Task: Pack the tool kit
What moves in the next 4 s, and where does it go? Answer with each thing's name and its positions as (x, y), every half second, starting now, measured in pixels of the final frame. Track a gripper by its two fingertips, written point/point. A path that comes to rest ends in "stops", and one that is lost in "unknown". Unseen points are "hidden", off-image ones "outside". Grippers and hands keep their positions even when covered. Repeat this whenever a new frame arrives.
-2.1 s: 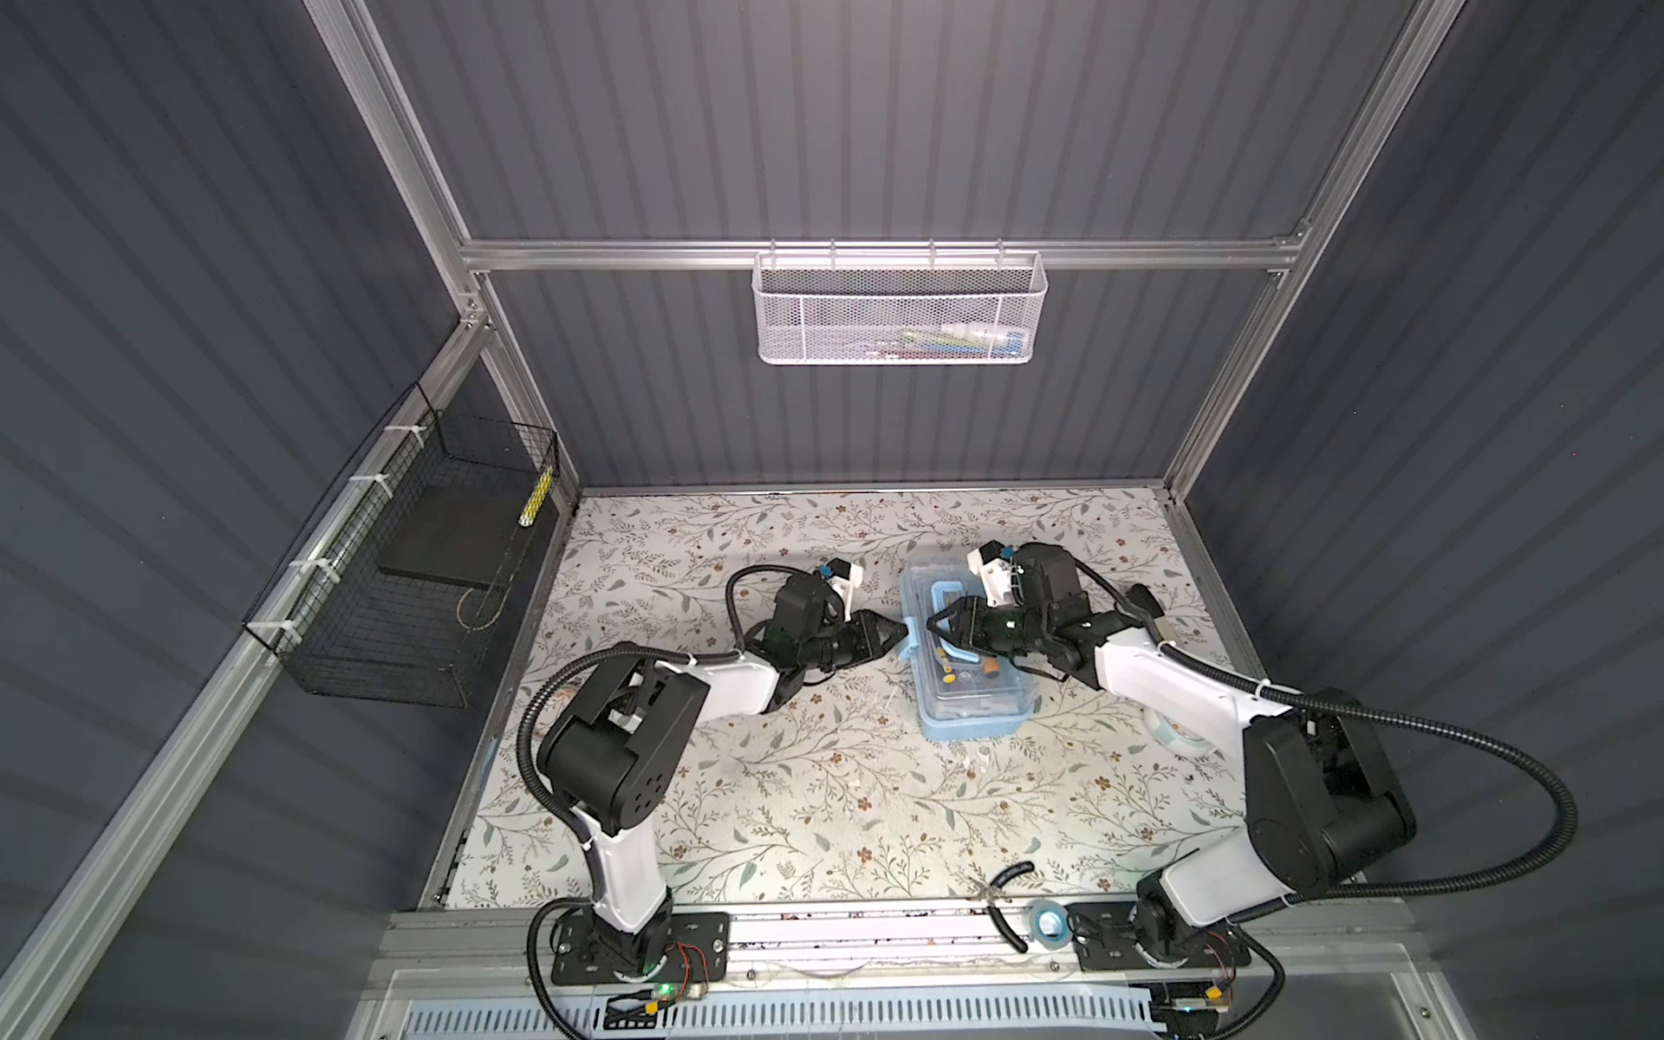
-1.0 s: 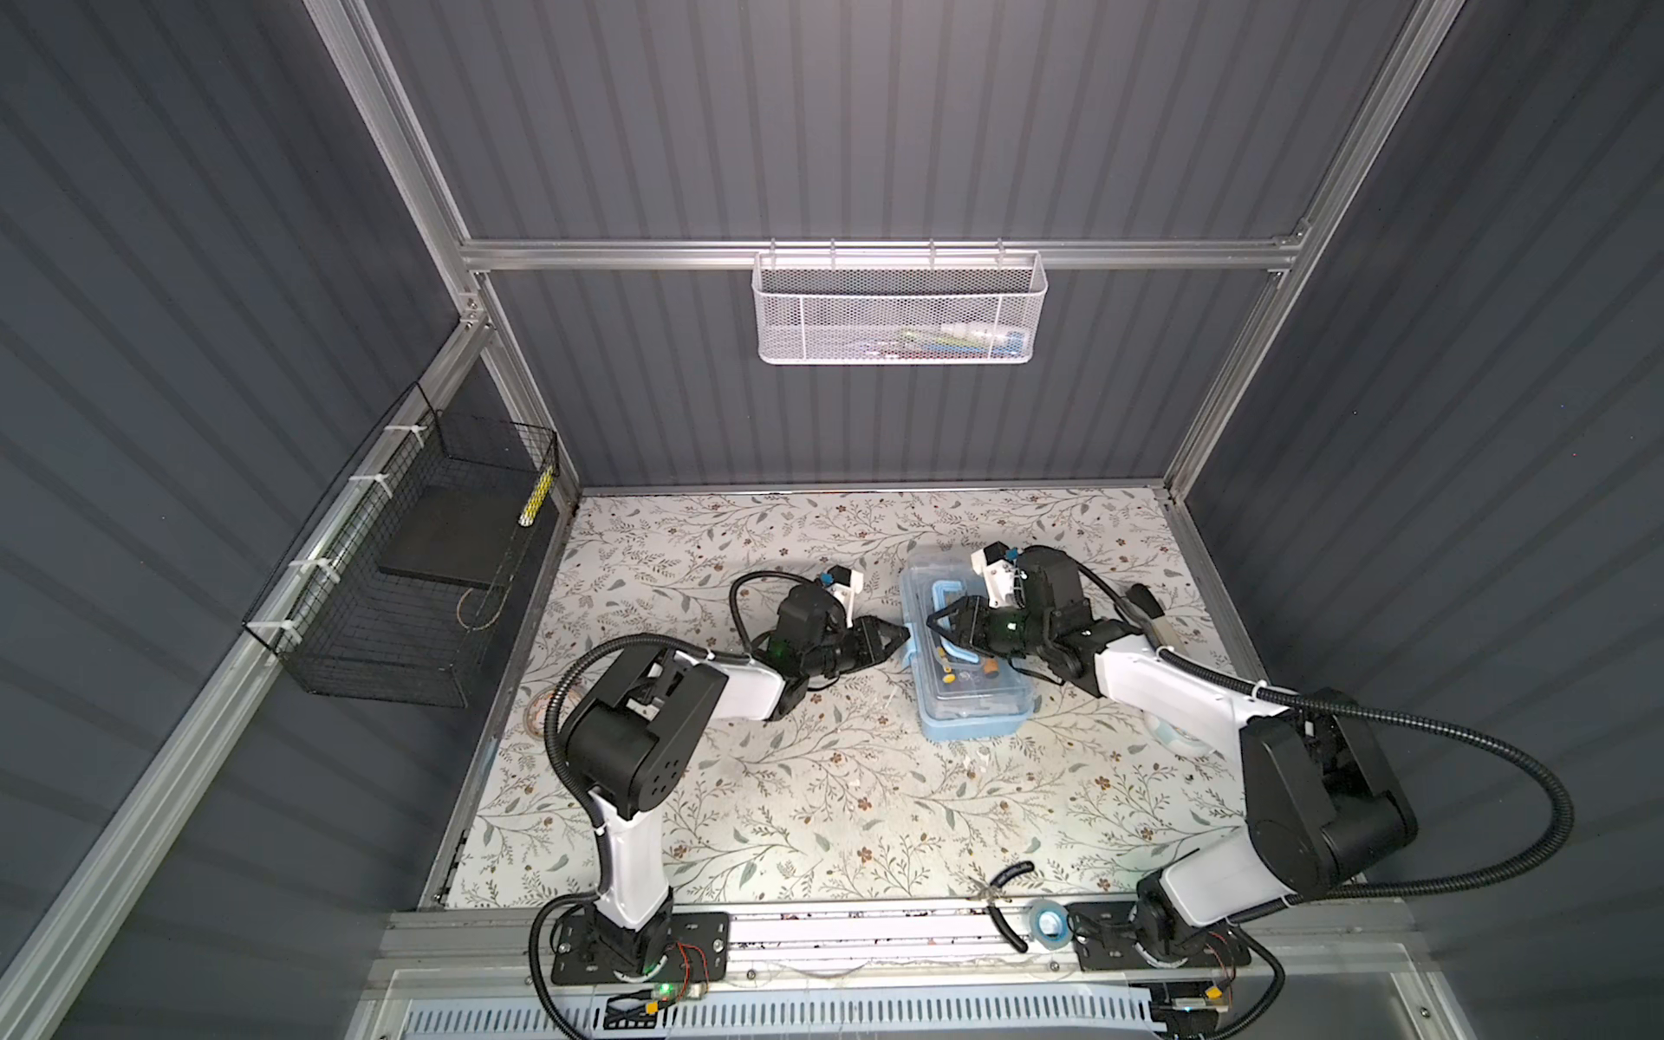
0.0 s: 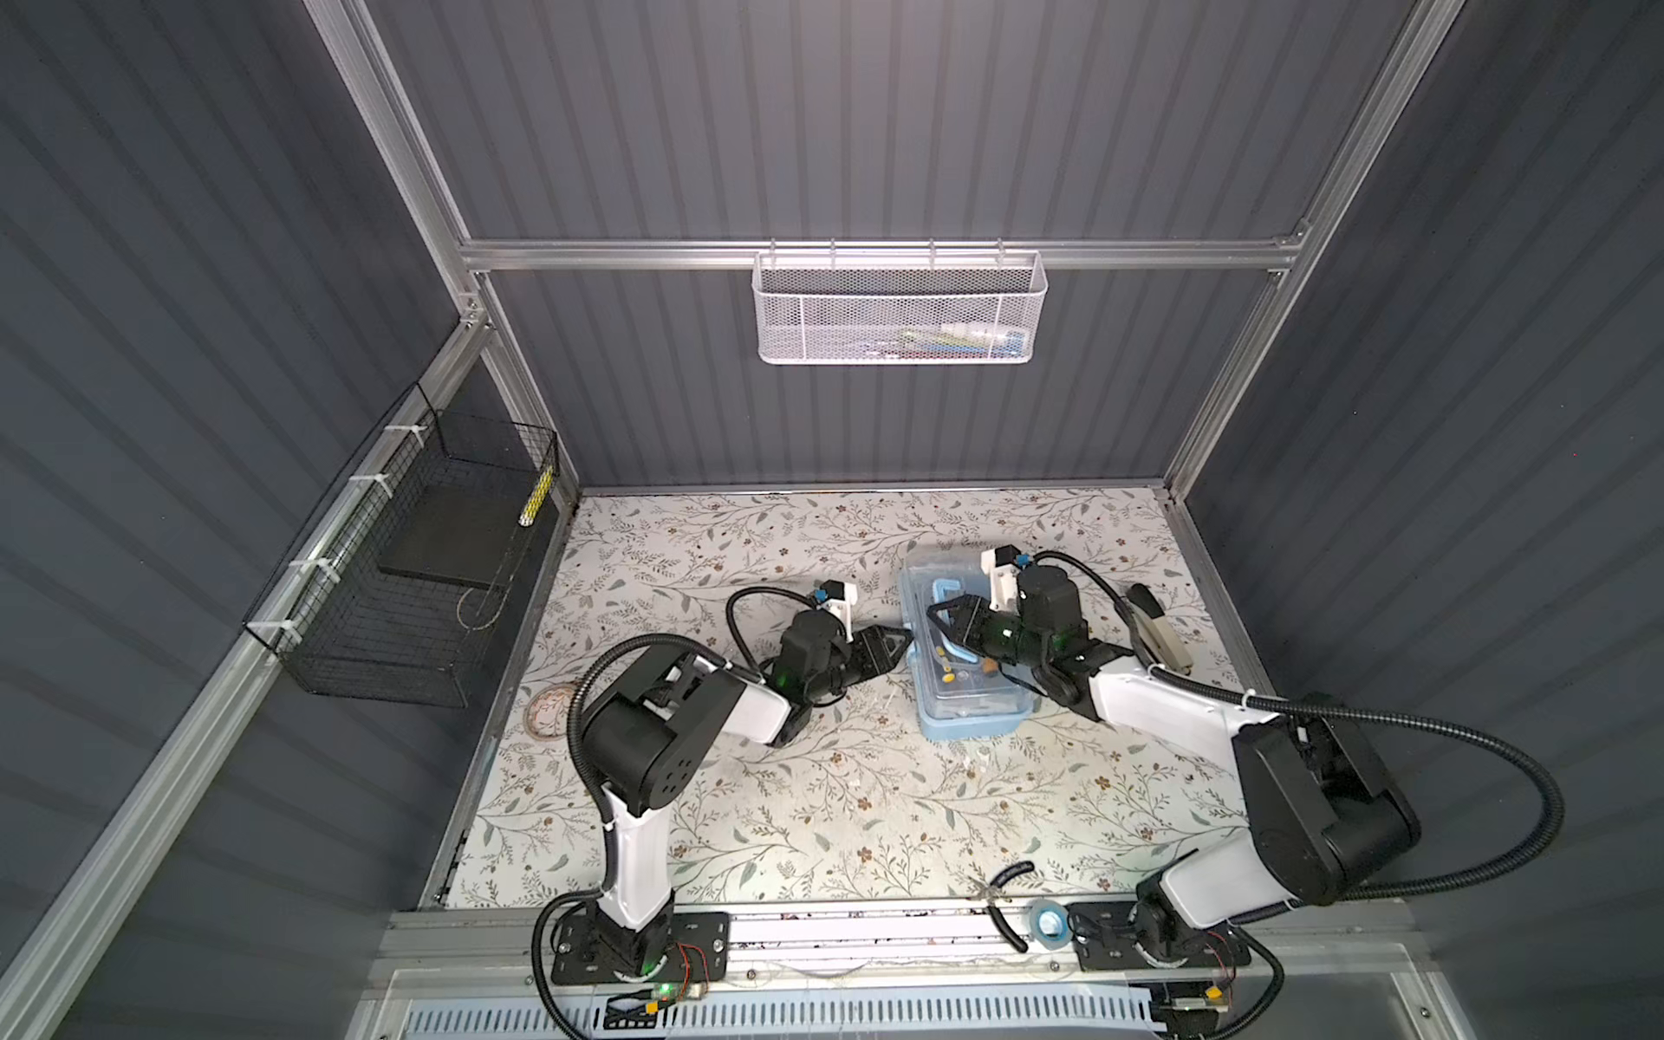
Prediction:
robot's left gripper: (897, 645)/(914, 638) (872, 627)/(893, 618) (850, 611)/(896, 603) (785, 578)/(846, 580) (668, 594)/(733, 587) (622, 612)/(687, 598) (631, 660)/(692, 648) (632, 641)/(694, 630) unknown
robot's right gripper: (924, 617)/(934, 622) (899, 603)/(911, 608) (914, 626)/(951, 634) (991, 588)/(1047, 597) (1069, 611)/(1137, 623) (1087, 579)/(1155, 592) (1085, 613)/(1151, 624) (1092, 613)/(1156, 624) unknown

